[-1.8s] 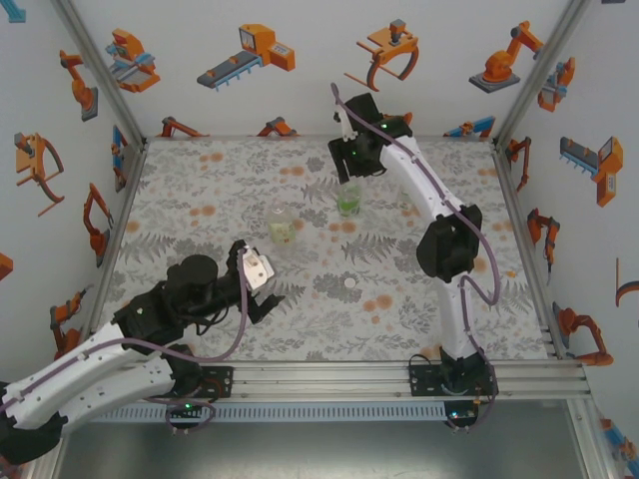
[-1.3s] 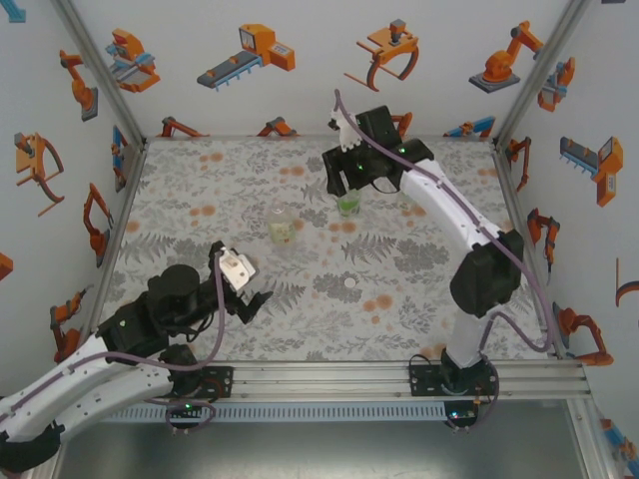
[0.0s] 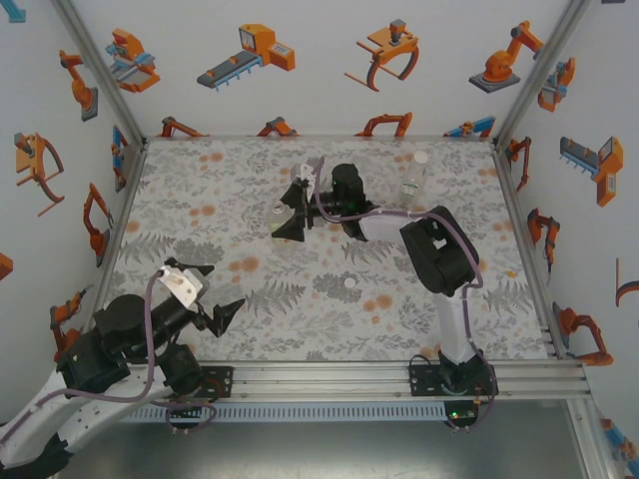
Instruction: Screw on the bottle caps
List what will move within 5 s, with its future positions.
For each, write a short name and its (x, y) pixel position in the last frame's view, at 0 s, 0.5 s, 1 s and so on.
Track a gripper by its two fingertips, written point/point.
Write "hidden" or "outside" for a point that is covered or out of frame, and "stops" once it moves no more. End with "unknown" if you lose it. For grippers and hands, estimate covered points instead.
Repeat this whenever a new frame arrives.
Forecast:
clear bottle with pale green label: (282, 227) (283, 223) (291, 223) (302, 247) (306, 257) (305, 257) (292, 260) (280, 264) stops
robot's left gripper: (214, 262)/(240, 290) (216, 261)/(243, 288) (253, 257)/(277, 289) (294, 243)/(313, 280) (325, 250)/(332, 278) (323, 256)/(330, 280) (296, 252)/(308, 273) (281, 257)/(294, 277) stops
robot's right gripper: (271, 221)/(272, 200) (273, 218)/(274, 203) (286, 214)/(284, 196) (303, 242)/(297, 220) (308, 260)/(304, 235) (311, 261)/(312, 231) (330, 238)/(344, 215) (345, 245)/(361, 241) (341, 272)/(357, 269) (336, 268)/(352, 264) (338, 270)/(351, 267)

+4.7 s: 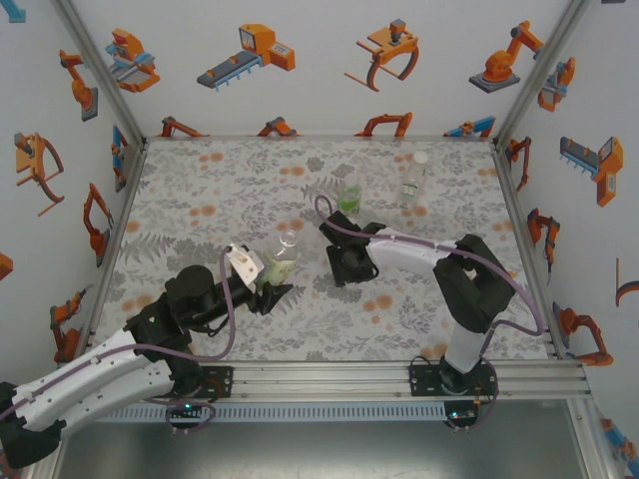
clear bottle with pale green label: (279, 263) (279, 263) (279, 266) (279, 268) (277, 274) (274, 285) (270, 298) stops
white bottle cap: hidden hidden hidden hidden (329, 251) (321, 259) (310, 272) (308, 283) (306, 287) stops
robot's left gripper: (279, 257)/(293, 276) (279, 257)/(292, 276) (279, 257)/(293, 276) (278, 260)/(292, 279) (275, 269)/(286, 290) (264, 283)/(271, 308) (271, 290)/(276, 315) (273, 294)/(277, 318) stops
robot's right gripper: (338, 270)/(353, 266) (338, 270)/(351, 267) (338, 270)/(350, 267) (337, 259)/(348, 257) (326, 236)/(335, 229) (319, 258)/(319, 244) (308, 275)/(304, 258) (306, 285)/(302, 269) (304, 289)/(299, 273) (300, 291)/(295, 275) (301, 300)/(295, 283)

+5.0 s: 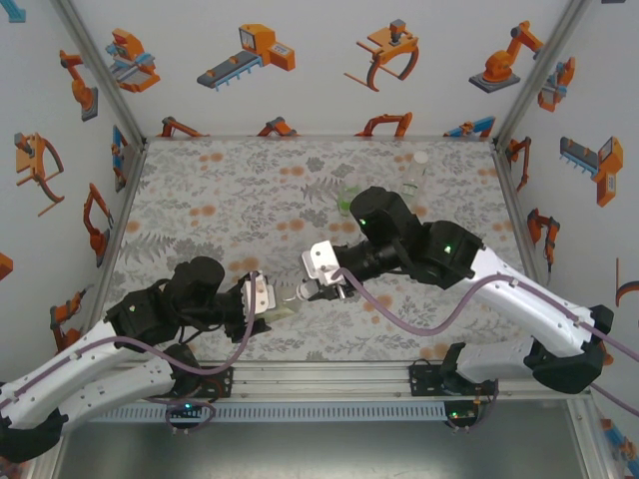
clear bottle with pale green label: (274, 301) (274, 295) (274, 289) (285, 284) (290, 278) (287, 276) (281, 275) stops
white bottle cap: (304, 290) (304, 282) (304, 273) (326, 275) hidden (350, 330) (350, 330) hidden hidden hidden hidden
robot's left gripper: (276, 297)/(279, 321) (273, 293)/(278, 316) (277, 282)/(284, 305) (288, 278)/(294, 301) (293, 273)/(300, 296) (290, 268)/(298, 291) (280, 265)/(290, 288) stops
robot's right gripper: (301, 300)/(295, 283) (291, 282)/(292, 267) (300, 249)/(309, 247) (306, 244)/(319, 248) (318, 232)/(331, 235) (355, 241)/(368, 240) (349, 299)/(361, 298) (339, 311)/(352, 309) (340, 314)/(354, 312) (340, 310)/(356, 307) (336, 311)/(350, 308)

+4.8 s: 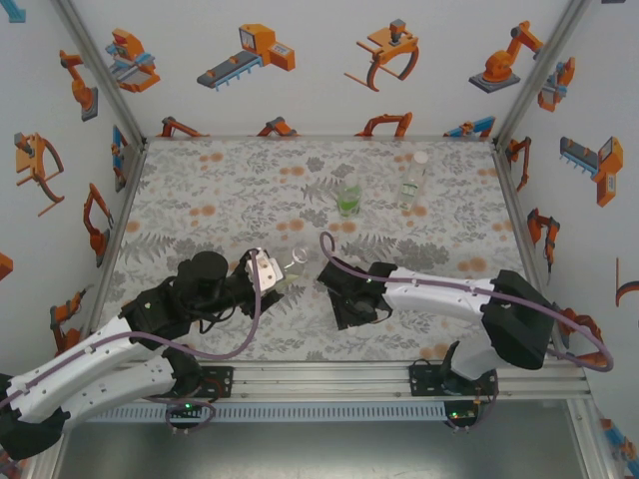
robot's right gripper: (337, 311)/(352, 307) (335, 312)/(350, 309) (339, 314)/(353, 310) (337, 313)/(352, 310) (336, 315)/(351, 311) (337, 311)/(344, 309) (330, 290)/(339, 291) (340, 287)/(354, 287) (361, 291)/(368, 292) (339, 286)/(346, 288) (348, 281)/(358, 284)

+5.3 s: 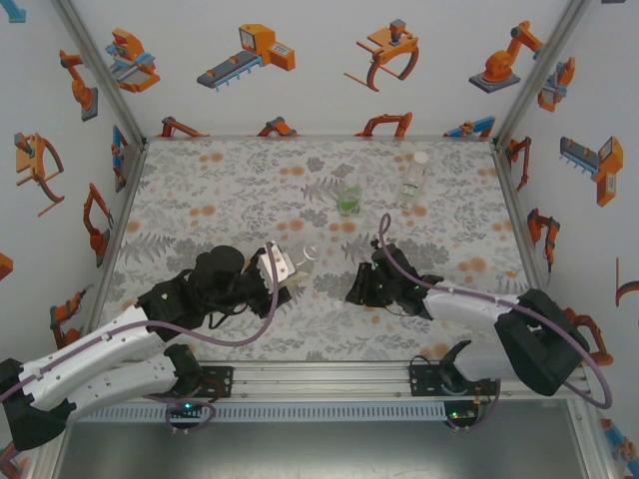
clear bottle with pale green label: (290, 270) (288, 270) (287, 269) (287, 269) (287, 269) (287, 269) (287, 269) (287, 269) (287, 269) (278, 275) (272, 278)
robot's left gripper: (289, 267)/(299, 288) (290, 265)/(300, 286) (288, 265)/(298, 286) (287, 266)/(297, 287) (287, 266)/(298, 287) (287, 266)/(298, 287) (287, 266)/(298, 287) (287, 266)/(298, 287) (288, 266)/(298, 287) (279, 265)/(290, 287) (271, 270)/(283, 291)
robot's right gripper: (351, 283)/(361, 285) (347, 285)/(361, 287) (338, 285)/(353, 286) (338, 294)/(352, 293) (345, 298)/(358, 297) (341, 286)/(350, 284) (339, 294)/(348, 291) (343, 293)/(349, 291) (359, 280)/(365, 278) (375, 263)/(380, 259) (362, 273)/(369, 267)

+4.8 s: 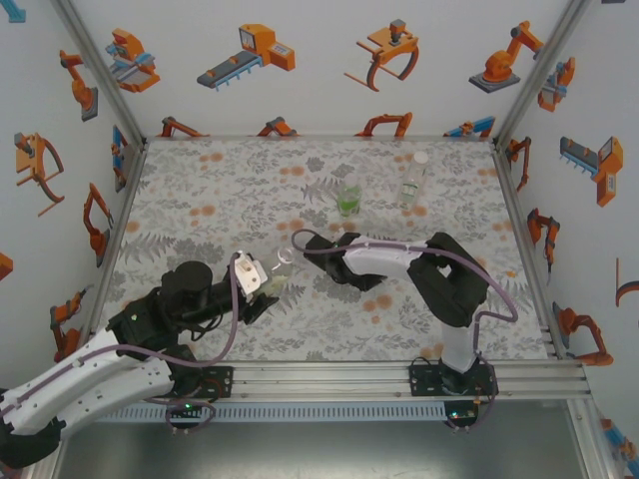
clear bottle with pale green label: (272, 278) (273, 278) (275, 277) (277, 276) (277, 276) (279, 276) (280, 276) (280, 276) (280, 276) (285, 278) (290, 284)
robot's left gripper: (272, 269)/(283, 290) (272, 270)/(283, 291) (275, 270)/(286, 291) (276, 271)/(287, 292) (276, 271)/(287, 292) (278, 272)/(289, 292) (279, 271)/(290, 292) (280, 271)/(290, 292) (279, 271)/(290, 292) (285, 273)/(295, 294) (292, 281)/(299, 304)
robot's right gripper: (370, 268)/(374, 264) (352, 280)/(363, 271) (355, 261)/(369, 257) (361, 271)/(376, 269) (364, 268)/(379, 266) (368, 262)/(383, 260) (368, 266)/(381, 264) (367, 266)/(380, 265) (368, 267)/(379, 266) (353, 246)/(363, 245) (332, 253)/(335, 243)

